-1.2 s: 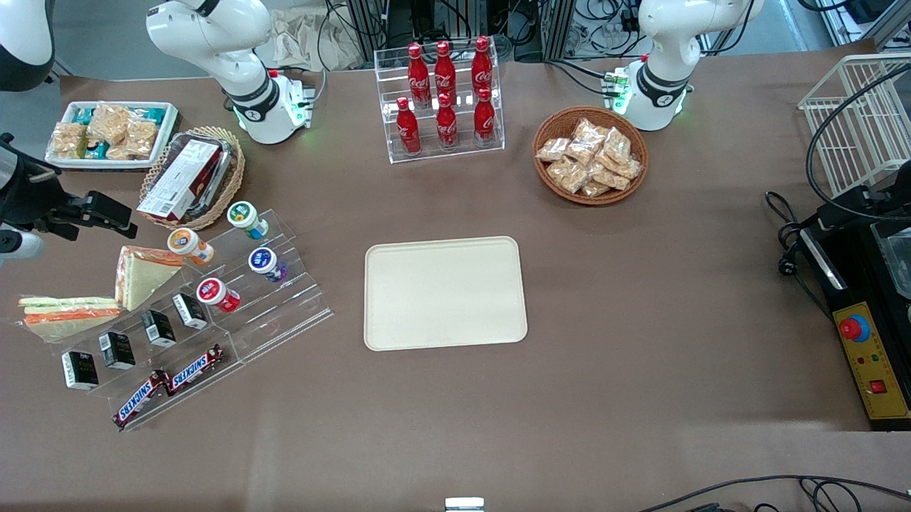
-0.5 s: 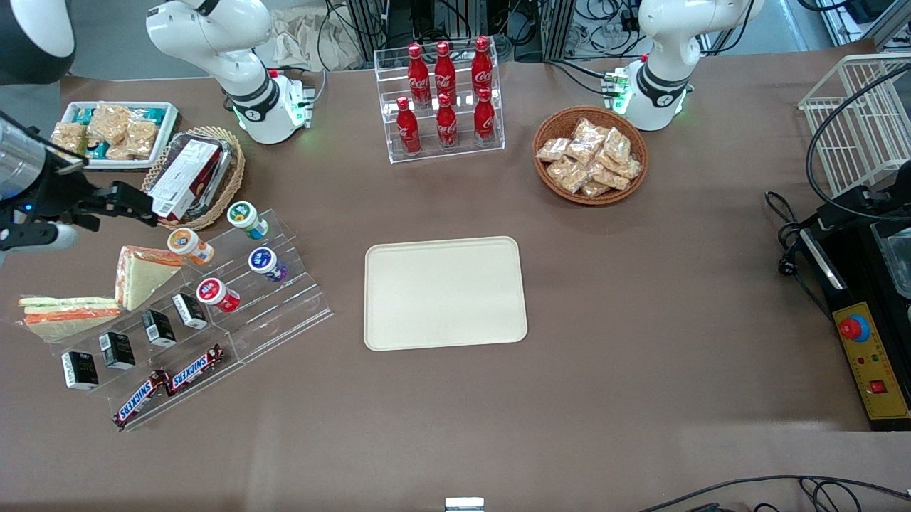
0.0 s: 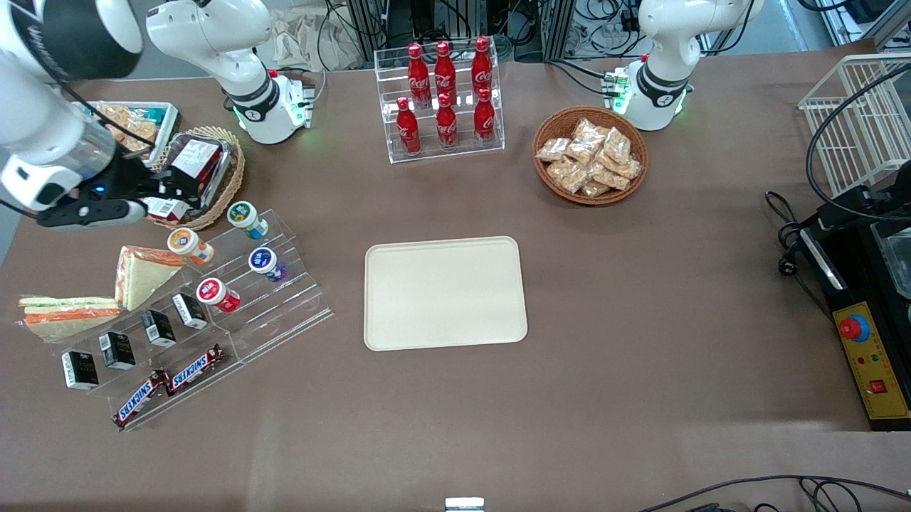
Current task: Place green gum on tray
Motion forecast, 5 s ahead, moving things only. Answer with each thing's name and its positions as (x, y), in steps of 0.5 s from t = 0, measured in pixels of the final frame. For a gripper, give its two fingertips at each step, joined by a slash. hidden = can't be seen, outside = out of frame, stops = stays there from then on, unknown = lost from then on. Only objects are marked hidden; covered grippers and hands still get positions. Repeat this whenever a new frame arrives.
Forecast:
green-lidded gum bottle: (248, 219) (248, 219) (248, 219) (248, 219) (248, 220) (240, 220) (210, 209) (230, 206) (311, 229) (363, 254) (383, 261)
gripper: (150, 211)/(198, 205) (185, 219)/(228, 213) (214, 226)/(254, 222) (226, 222)/(265, 217) (235, 217)/(259, 214) (229, 216)/(254, 213) (193, 204)/(222, 200) (200, 193)/(233, 190) (298, 217)/(328, 222) (368, 248)/(393, 254) (376, 250)/(397, 256)

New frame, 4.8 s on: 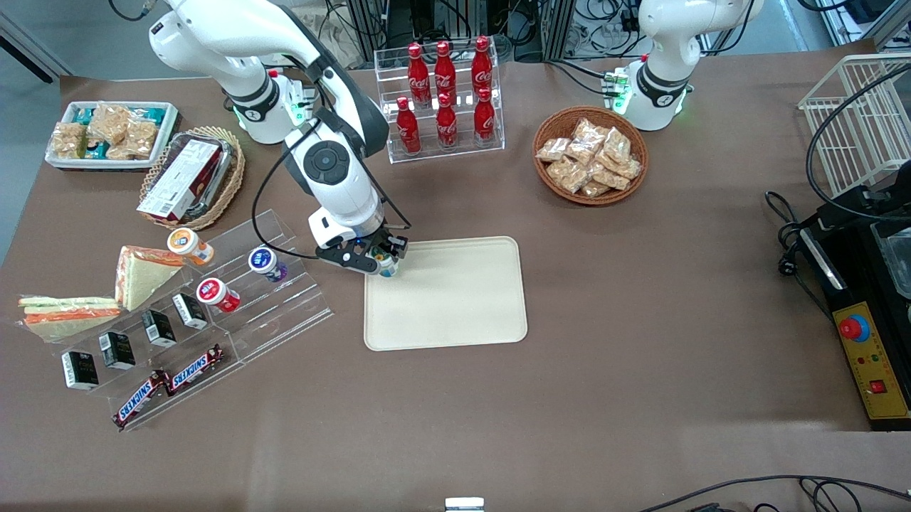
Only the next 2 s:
gripper: (375, 252)/(397, 259) (375, 251)/(396, 258) (370, 252)/(402, 263) (343, 249)/(384, 258) (215, 201)/(268, 206)

